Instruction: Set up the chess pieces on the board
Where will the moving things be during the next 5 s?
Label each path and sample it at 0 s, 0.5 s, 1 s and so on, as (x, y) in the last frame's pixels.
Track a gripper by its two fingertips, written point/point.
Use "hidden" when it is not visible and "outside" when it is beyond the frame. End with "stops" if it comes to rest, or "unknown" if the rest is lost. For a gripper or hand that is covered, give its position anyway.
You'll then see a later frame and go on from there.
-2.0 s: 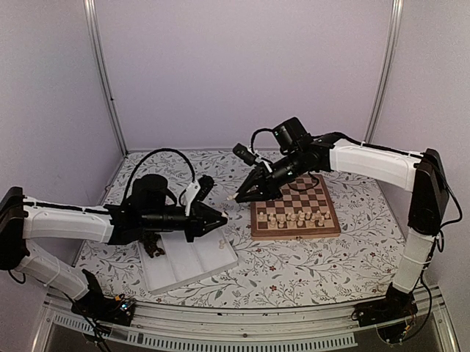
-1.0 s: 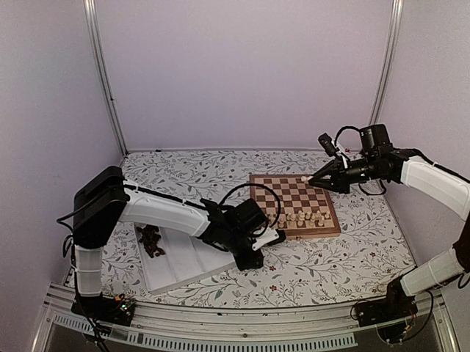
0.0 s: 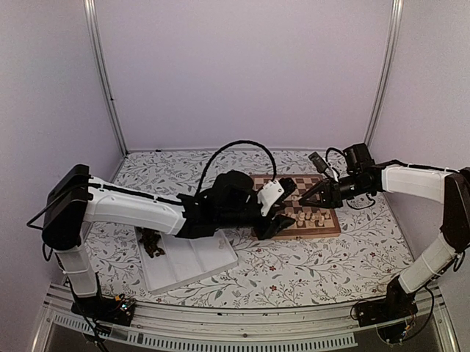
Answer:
light wooden chess piece: (296, 197) (294, 199) (295, 200) (297, 200) hidden (264, 219) hidden hidden hidden (264, 219) (264, 219)
robot's left gripper: (285, 208)/(294, 221) (290, 201)/(297, 211) (292, 201)/(295, 205) (295, 199)/(297, 202) (274, 207)/(276, 209) (264, 218)/(266, 220) (261, 217)/(262, 219) (261, 219)/(263, 221) (260, 218)/(264, 223) (243, 219)/(250, 228) (229, 210)/(237, 220)
robot's right gripper: (300, 202)/(299, 201) (298, 204)/(298, 203) (297, 206)/(296, 205) (300, 207)/(298, 204) (320, 190)/(322, 183) (321, 192)/(323, 185) (321, 192)/(323, 185) (321, 193)/(323, 186) (321, 193)/(323, 186) (321, 195)/(322, 188) (279, 238)/(279, 229)

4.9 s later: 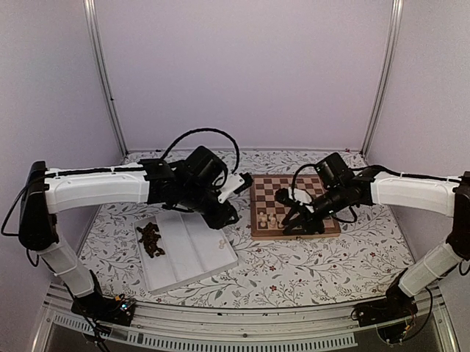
light wooden chess piece: (258, 262) (258, 262) (258, 262) (258, 262) (278, 219) (293, 199) hidden hidden (300, 199) (308, 197) (313, 197)
robot's left gripper: (229, 210)/(236, 220) (226, 194)/(237, 202) (221, 193)/(232, 202) (222, 193)/(233, 202) (249, 180)/(259, 191) (287, 184)/(293, 195) (297, 190)/(299, 194) (297, 189)/(301, 196) (298, 192)/(300, 195) (308, 187)/(309, 189) (315, 190)/(316, 192)
robot's right gripper: (285, 232)/(284, 223) (265, 262)/(262, 252) (261, 268)/(258, 259) (263, 267)/(262, 263) (283, 217)/(282, 213) (298, 202)/(297, 199) (299, 201)/(298, 199) (300, 201)/(298, 199) (300, 201)/(299, 198) (340, 180)/(343, 178) (348, 203)/(349, 202)

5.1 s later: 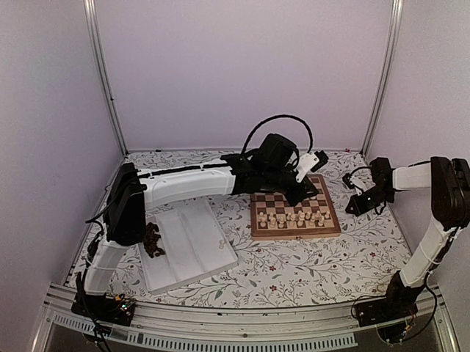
light wooden chess piece: (264, 219) (251, 217) (246, 217) (246, 217) (246, 217) hidden hidden (246, 217) stops
light wooden chess piece: (314, 197) hidden hidden hidden hidden hidden hidden (314, 225) stops
wooden chessboard: (294, 207) (284, 207) stops
robot's left gripper: (314, 190)/(316, 193) (311, 193)/(313, 195) (310, 214)/(311, 216) (315, 220)/(316, 223) (317, 224)/(318, 226) (317, 223)/(319, 226) (316, 220)/(320, 229) (301, 187)/(308, 202) (210, 217)/(217, 223) (216, 237)/(223, 241) (217, 243)/(224, 247)
robot's right gripper: (347, 210)/(347, 210) (331, 225)/(331, 225) (327, 227)/(328, 227) (328, 227)/(329, 226) (328, 227)/(329, 226) (329, 226)/(329, 226) (329, 226)/(329, 226) (337, 212)/(340, 210) (313, 193)/(315, 187) (294, 199)/(295, 193) (294, 200)/(296, 194)

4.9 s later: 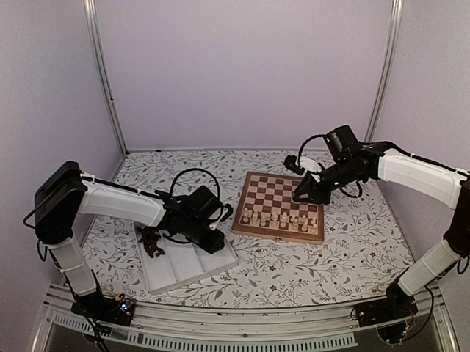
light wooden chess piece: hidden hidden hidden hidden (234, 226) hidden (244, 209) (248, 198) (255, 180) stops
robot's left gripper: (216, 243)/(223, 247) (219, 244)/(223, 246) (212, 243)/(213, 244) (225, 227)/(226, 228) (230, 228)/(231, 229) (233, 231)/(234, 231) (228, 219)/(233, 223) (230, 178)/(237, 187) (250, 178)/(253, 186) (255, 181)/(257, 186) (257, 182)/(258, 185)
robot's right gripper: (294, 200)/(296, 193) (294, 202)/(296, 195) (284, 209)/(285, 202) (246, 227)/(244, 212) (241, 235)/(238, 219) (236, 235)/(234, 226) (241, 229)/(240, 224) (260, 185)/(259, 183) stops

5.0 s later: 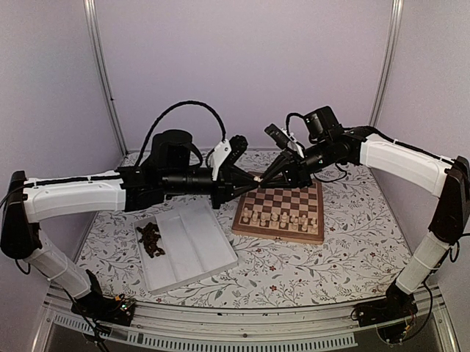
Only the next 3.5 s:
light wooden chess piece: (258, 179) hidden hidden hidden hidden hidden hidden (265, 215)
robot's left gripper: (257, 182)/(258, 185) (260, 180)/(261, 182) (266, 166)/(268, 168) (265, 191)/(266, 192) (264, 198)/(265, 199) (266, 209)/(267, 210) (268, 213)/(270, 215) (265, 210)/(269, 216)
robot's right gripper: (261, 185)/(260, 183) (261, 185)/(260, 183) (290, 192)/(290, 183) (315, 202)/(319, 193) (313, 203)/(317, 195) stops

